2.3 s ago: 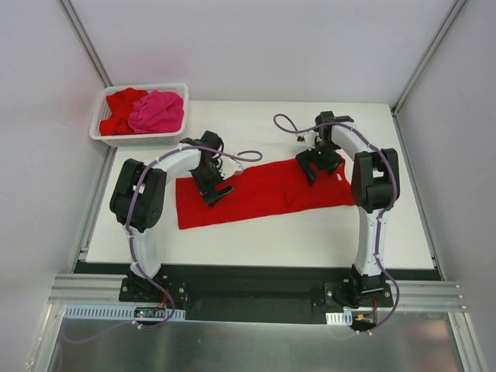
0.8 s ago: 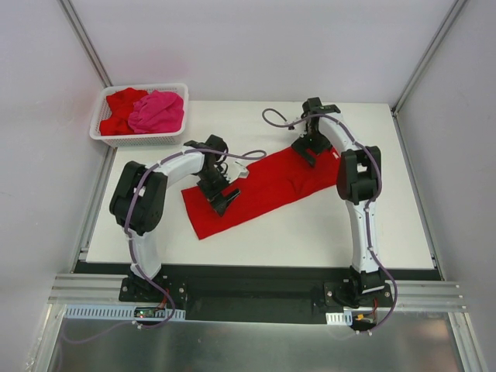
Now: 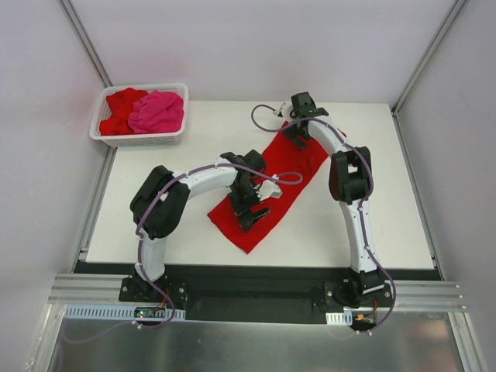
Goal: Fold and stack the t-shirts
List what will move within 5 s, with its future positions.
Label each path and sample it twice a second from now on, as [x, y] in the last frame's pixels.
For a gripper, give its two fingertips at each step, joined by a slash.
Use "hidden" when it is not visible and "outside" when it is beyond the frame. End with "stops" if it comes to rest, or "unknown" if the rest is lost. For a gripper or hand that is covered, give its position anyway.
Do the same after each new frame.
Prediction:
robot's left gripper: [240, 212]/[248, 232] [262, 209]/[269, 229] [249, 214]/[257, 234] [228, 186]/[241, 202] [177, 140]/[196, 153] [166, 139]/[186, 151] [168, 141]/[187, 153] [168, 142]/[187, 154] [171, 138]/[190, 150] stops
robot's right gripper: [305, 145]/[319, 127] [296, 140]/[312, 125] [301, 135]/[319, 120] [297, 176]/[311, 163] [271, 204]/[279, 185] [273, 231]/[276, 206] [263, 234]/[267, 210] [264, 242]/[266, 218] [280, 248]/[281, 224] [271, 209]/[277, 185] [262, 195]/[278, 179]

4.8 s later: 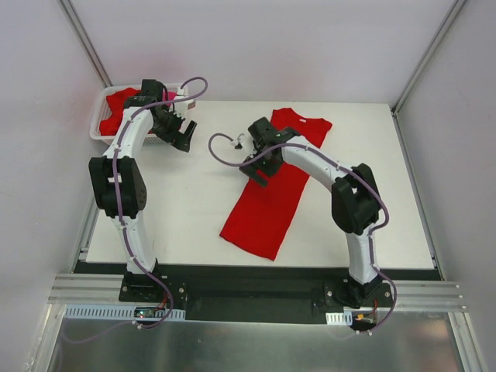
folded red t-shirt: [278, 184] [278, 184] [278, 184] [278, 184] [278, 184] [279, 184] [280, 187] [289, 195] [295, 196] stops
robot's right gripper: [261, 186]/[275, 168] [265, 208]/[273, 188] [280, 193]/[265, 173] [274, 211]/[256, 194] [270, 221]/[251, 205] [279, 229]/[259, 215] [282, 232]/[261, 219] [304, 241]/[282, 230] [287, 207]/[272, 189] [291, 190]/[292, 168] [303, 184]/[307, 163]

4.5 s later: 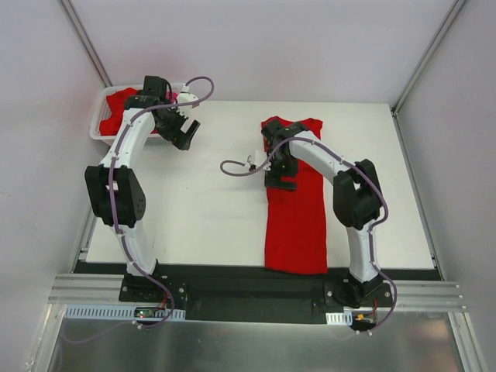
folded red t-shirt: [295, 196] [295, 196] [294, 196] [286, 194] [277, 193] [273, 193] [273, 194] [273, 195] [271, 195] stops
robot's left gripper: [170, 132]/[189, 147] [167, 134]/[186, 150] [169, 134]/[187, 151] [169, 135]/[187, 153] [166, 132]/[184, 150] [164, 129]/[182, 148] [162, 130]/[181, 150] [164, 133]/[182, 152] [164, 138]/[182, 157] stops
robot's right gripper: [291, 190]/[292, 168] [303, 185]/[307, 164] [297, 191]/[300, 172] [290, 189]/[292, 170] [274, 187]/[275, 167] [267, 190]/[276, 172] [273, 189]/[281, 170] [275, 202]/[279, 181] [277, 231]/[280, 211] [270, 235]/[274, 213] [266, 235]/[272, 213]

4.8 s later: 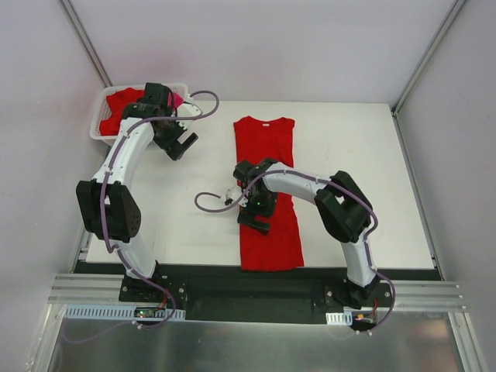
folded red t-shirt: [267, 195] [266, 197] [265, 199] [263, 202] [263, 202] [263, 202] [263, 202] [263, 202] [263, 195] [262, 187] [262, 180]
robot's left gripper: [163, 137]/[181, 157] [163, 140]/[180, 159] [163, 139]/[181, 159] [164, 139]/[182, 159] [171, 136]/[188, 155] [188, 117]/[205, 137] [174, 139]/[191, 159] stops
robot's right gripper: [265, 235]/[270, 214] [267, 239]/[273, 218] [264, 260]/[269, 241] [257, 265]/[261, 250] [262, 240]/[266, 219] [279, 153]/[292, 133] [267, 163]/[278, 144] [263, 175]/[272, 158] [260, 173]/[269, 153] [259, 159]/[266, 138] [258, 157]/[267, 136]

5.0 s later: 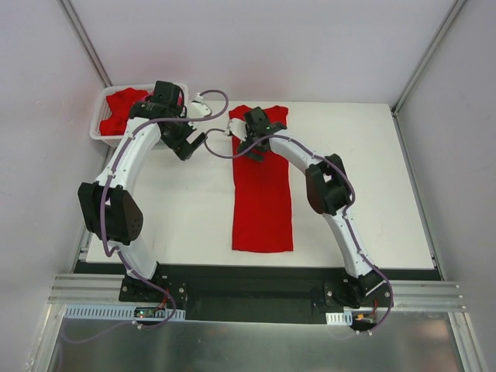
robot's left gripper: [172, 136]/[190, 157] [173, 136]/[191, 156] [196, 180]/[213, 188] [207, 174]/[222, 178] [200, 210]/[217, 210] [205, 222]/[221, 223] [215, 215]/[228, 212] [219, 214]/[232, 211] [152, 106]/[182, 120] [160, 58]/[192, 79] [256, 113]/[270, 136]
robot's right gripper: [258, 155]/[267, 134] [274, 192]/[280, 172] [291, 205]/[299, 196] [312, 202]/[321, 201] [306, 218]/[316, 224] [304, 223]/[316, 225] [300, 220]/[309, 230] [295, 226]/[304, 233] [341, 164]/[366, 152] [324, 88]/[351, 77] [262, 129]/[280, 110]

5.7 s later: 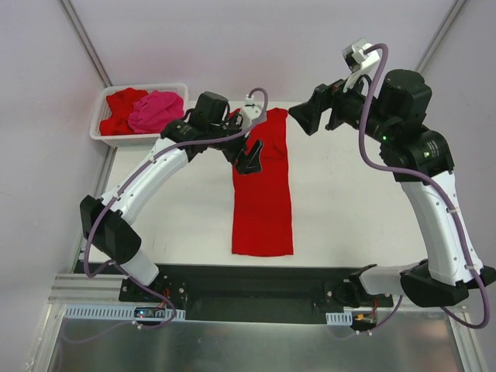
robot's left gripper: [249, 149]/[263, 169] [184, 139]/[207, 147] [151, 153]/[178, 155] [158, 175]/[184, 178] [162, 181]/[187, 185] [160, 180]/[185, 184] [155, 181]/[181, 183] stops
robot's right gripper: [290, 109]/[316, 94] [314, 132]/[343, 124] [332, 170]/[361, 163] [342, 197]/[369, 194] [338, 189]/[362, 186] [329, 187]/[353, 184] [337, 184]/[362, 183] stops

